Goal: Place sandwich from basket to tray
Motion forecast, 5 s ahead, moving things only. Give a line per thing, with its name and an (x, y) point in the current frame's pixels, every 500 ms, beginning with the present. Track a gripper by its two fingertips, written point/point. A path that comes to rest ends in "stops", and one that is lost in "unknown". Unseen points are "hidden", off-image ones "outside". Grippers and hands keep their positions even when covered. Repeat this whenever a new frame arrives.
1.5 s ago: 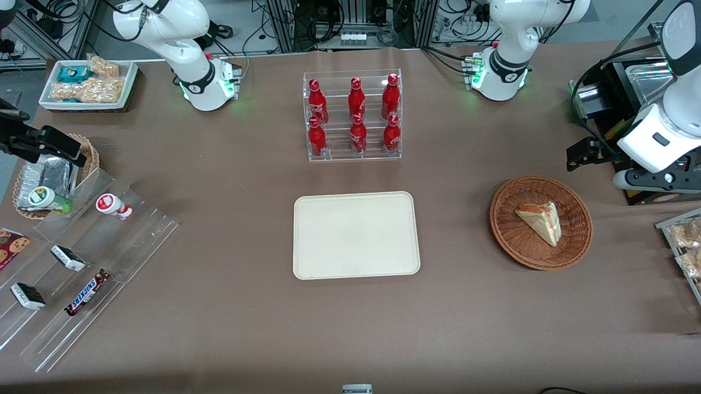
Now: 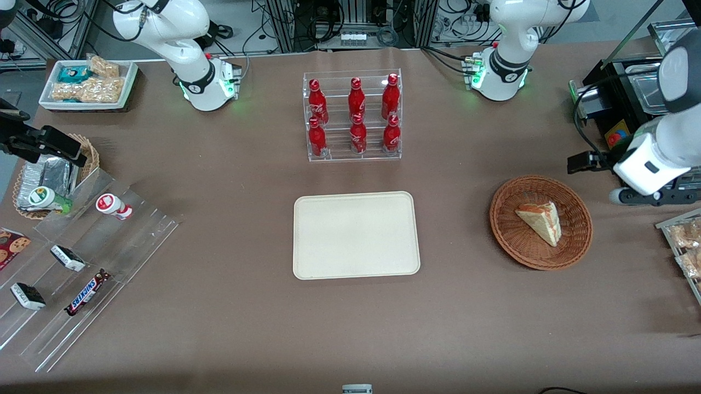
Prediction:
triangular sandwich: (541, 221) (541, 221) (541, 221) (541, 221) (541, 223) (517, 224) (439, 232) (386, 237) (362, 238) (357, 240) (355, 241)
gripper: (571, 170)/(611, 170) (553, 197)/(587, 195) (548, 213)/(575, 198) (539, 222)/(557, 202) (540, 222)/(545, 214) (530, 221)/(534, 216) (435, 222)/(441, 218) (381, 225)/(386, 223) (359, 224)/(363, 224) (353, 228)/(360, 227) (339, 226)/(368, 222)

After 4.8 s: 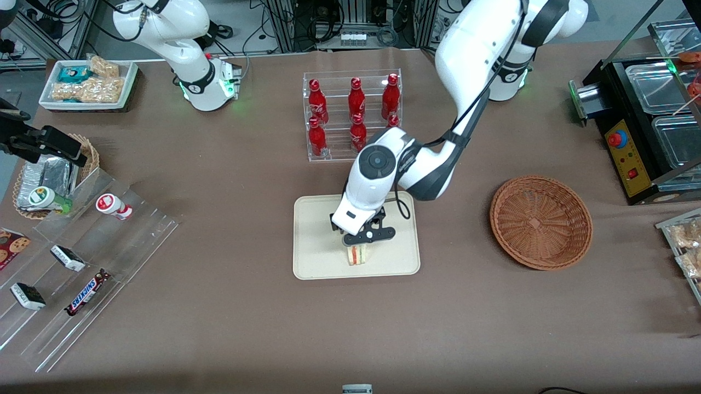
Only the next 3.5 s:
gripper: (342, 231)/(363, 228) (356, 211)/(391, 205) (433, 221)/(468, 212) (508, 211)/(546, 204) (555, 200)/(595, 197) (574, 183)/(617, 186) (579, 180)/(623, 185) (580, 169)/(625, 173)

